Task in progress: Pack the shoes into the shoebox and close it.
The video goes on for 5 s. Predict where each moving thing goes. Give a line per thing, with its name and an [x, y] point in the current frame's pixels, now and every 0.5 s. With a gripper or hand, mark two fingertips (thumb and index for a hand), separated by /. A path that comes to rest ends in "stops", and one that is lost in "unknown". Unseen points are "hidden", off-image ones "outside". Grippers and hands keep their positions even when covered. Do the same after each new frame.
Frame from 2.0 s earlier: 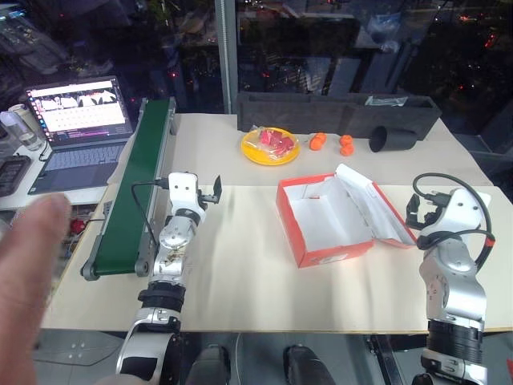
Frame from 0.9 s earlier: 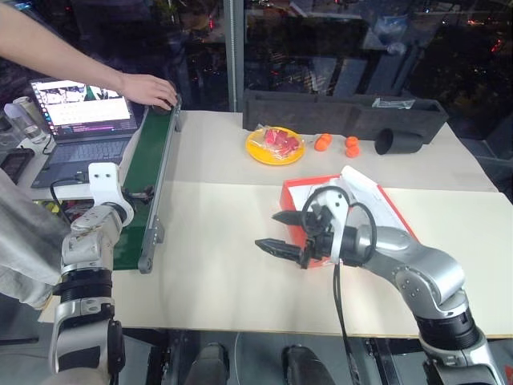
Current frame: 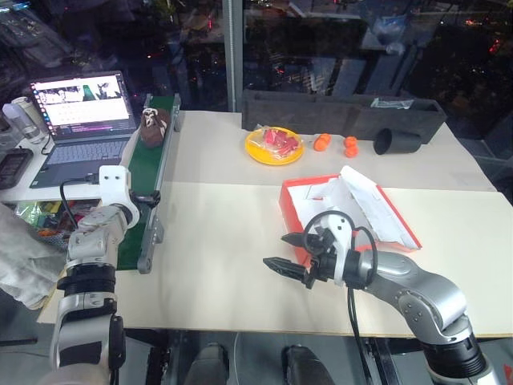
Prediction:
brown shoe with pink stripes: [154, 128] [149, 148] [144, 169] [163, 164] [209, 141] [265, 130] [256, 141] [269, 147] [278, 146] [299, 136] [336, 197]
left gripper: [112, 185]/[157, 192] [115, 184]/[159, 192] [117, 185]/[159, 193] [139, 175]/[163, 184] [186, 162]/[208, 167] [241, 160]/[261, 165] [235, 165]/[254, 169] [246, 177]/[265, 184] [255, 186]/[275, 196] [268, 201]/[289, 218] [273, 213]/[292, 236]
right gripper: [263, 260]/[281, 237] [263, 258]/[281, 237] [263, 257]/[281, 237] [264, 243]/[285, 224] [287, 150]/[294, 159] [272, 153]/[282, 174] [285, 157]/[295, 178] [289, 152]/[298, 172] [293, 146]/[300, 161] [309, 131]/[313, 144] [340, 189]/[343, 181]

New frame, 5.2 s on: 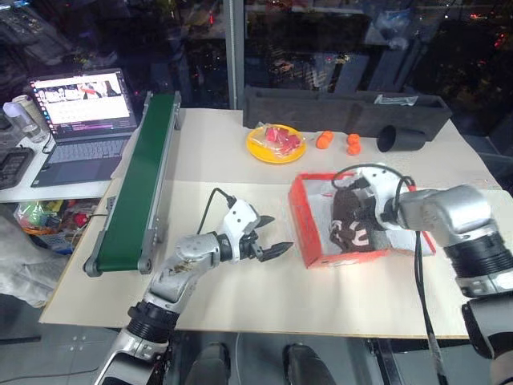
brown shoe with pink stripes: hidden hidden hidden [113, 95] [161, 97] [159, 114] [153, 133] [147, 154] [146, 164] [145, 171] [184, 167]
left gripper: [275, 218]/[293, 243] [249, 202]/[274, 219] [178, 156]/[219, 158] [142, 181]/[184, 185] [140, 186]/[182, 191] [129, 182]/[172, 186] [121, 179]/[164, 183] [121, 179]/[164, 184] [126, 178]/[159, 183] [131, 176]/[152, 181] [169, 172]/[188, 177]
right gripper: [353, 213]/[354, 197] [332, 193]/[333, 175] [295, 140]/[309, 136] [255, 252]/[271, 227] [253, 258]/[270, 229] [254, 257]/[272, 230] [256, 256]/[275, 230] [256, 255]/[276, 230] [258, 252]/[278, 227] [260, 247]/[281, 223] [268, 220]/[286, 210]
hand on the right: outside outside outside [116, 102]/[125, 97] [109, 119]/[116, 111] outside outside outside outside outside outside

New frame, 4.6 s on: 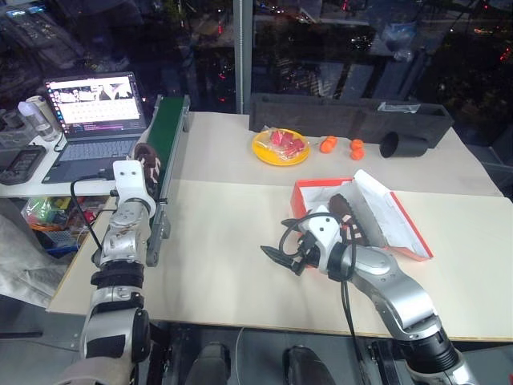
brown shoe with pink stripes: [145, 171] [193, 166] [241, 161] [270, 157] [264, 161] [271, 167] [274, 170] [274, 171] [273, 173] [271, 174] [269, 176]
left gripper: [131, 176]/[152, 181] [179, 171]/[197, 176] [226, 165]/[242, 171] [255, 162]/[269, 168] [249, 164]/[263, 170] [256, 170]/[270, 176] [258, 173]/[272, 179] [259, 175]/[272, 180] [258, 176]/[271, 181] stops
right gripper: [260, 246]/[281, 222] [270, 214]/[288, 206] [280, 181]/[295, 191] [285, 161]/[299, 181] [280, 157]/[294, 179] [270, 153]/[286, 176] [274, 157]/[287, 177] [277, 165]/[285, 175] [277, 168]/[284, 171] [277, 170]/[284, 167] [278, 172]/[284, 164]

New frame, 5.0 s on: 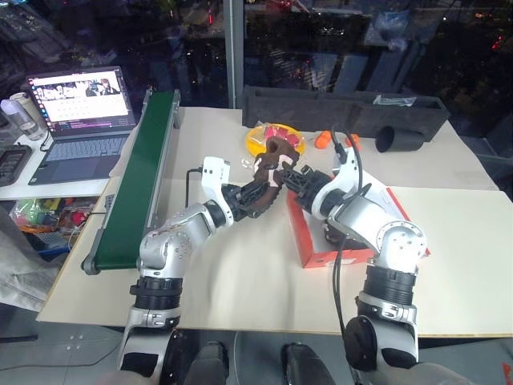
brown shoe with pink stripes: [269, 176] [272, 171] [305, 154] [329, 179] [315, 221] [320, 226] [323, 227] [322, 227] [321, 227] [319, 226] [314, 225]
white VR controller: hidden hidden hidden hidden hidden hidden hidden hidden hidden [104, 258] [113, 239]
left gripper: [256, 178]/[269, 184] [259, 175]/[272, 181] [270, 186]/[283, 193] [282, 203]/[293, 212] [286, 209]/[298, 220] [284, 210]/[295, 223] [286, 212]/[296, 226] [290, 216]/[301, 231] [291, 216]/[301, 231] [290, 214]/[300, 228] [289, 209]/[300, 223]
right gripper: [278, 172]/[284, 164] [282, 167]/[288, 163] [317, 150]/[324, 147] [337, 174]/[344, 167] [316, 213]/[321, 203] [328, 195]/[334, 189] [384, 200]/[389, 196] [424, 236]/[429, 230] [422, 254]/[427, 248] [410, 256]/[415, 251] [404, 249]/[409, 245]
hand on the left: outside outside outside outside outside outside outside outside outside [206, 288]/[67, 249] [215, 259]/[87, 231]

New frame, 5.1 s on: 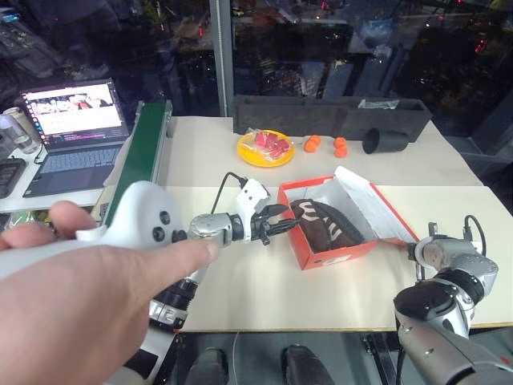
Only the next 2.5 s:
brown shoe with pink stripes: [339, 224] [341, 221] [330, 210] hidden hidden hidden
red shoebox with hinged lid: [339, 218] [341, 212] [337, 187] [332, 192] [327, 197] [325, 199]
white VR controller: [116, 233] [90, 241] hidden hidden hidden hidden
left gripper: [289, 208]/[300, 221] [293, 205]/[302, 218] [293, 204]/[303, 217] [289, 201]/[300, 214] [285, 198]/[296, 211] [281, 196]/[293, 209]
right gripper: [403, 246]/[409, 242] [401, 222]/[406, 215] [409, 150]/[415, 144] [371, 171]/[378, 164] [334, 191]/[341, 184] [318, 199]/[325, 192]
hand on the left: [218, 249]/[93, 225] [224, 269]/[48, 227] outside outside outside outside

